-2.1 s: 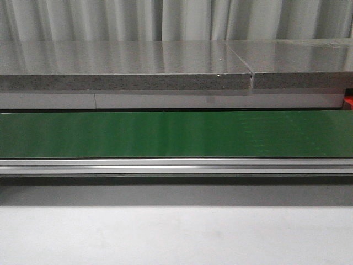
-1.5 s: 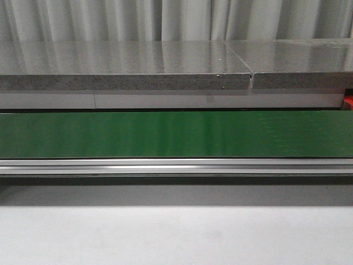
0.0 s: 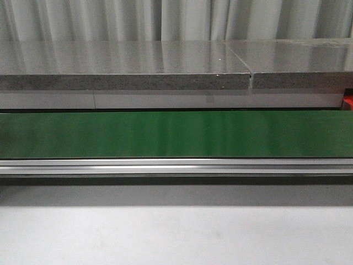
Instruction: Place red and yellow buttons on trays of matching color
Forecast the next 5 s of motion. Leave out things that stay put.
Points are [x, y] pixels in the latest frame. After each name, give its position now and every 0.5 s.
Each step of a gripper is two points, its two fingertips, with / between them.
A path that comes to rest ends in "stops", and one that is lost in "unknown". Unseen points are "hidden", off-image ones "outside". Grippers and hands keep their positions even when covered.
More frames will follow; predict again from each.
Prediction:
red mushroom push button: hidden hidden [0, 112] [13, 112] [28, 112] [49, 112] [69, 112] [90, 112] [110, 112] [131, 111] [153, 111]

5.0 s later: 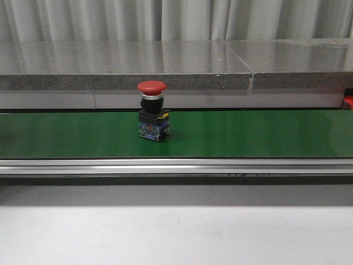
red mushroom push button: [153, 111] [173, 111] [194, 110] [215, 110] [234, 110] [256, 110] [277, 110] [298, 110] [321, 102] [346, 62] hidden
yellow mushroom push button: hidden hidden [0, 114] [9, 112] [25, 112] [46, 112] [66, 112] [87, 112] [108, 111] [129, 111] [149, 111]
black robot gripper: outside outside outside outside outside outside outside [316, 87]/[352, 86] [313, 85]/[351, 83] [336, 53]/[352, 54] outside

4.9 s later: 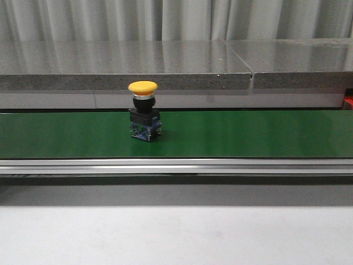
yellow mushroom push button: [145, 111] [165, 111] [185, 111] [203, 110] [222, 110] [244, 110] [266, 110] [284, 110] [323, 89] hidden hidden
black robot gripper: outside outside outside outside outside outside [315, 92]/[337, 85] [276, 106]/[306, 98] [304, 84]/[325, 87] outside outside

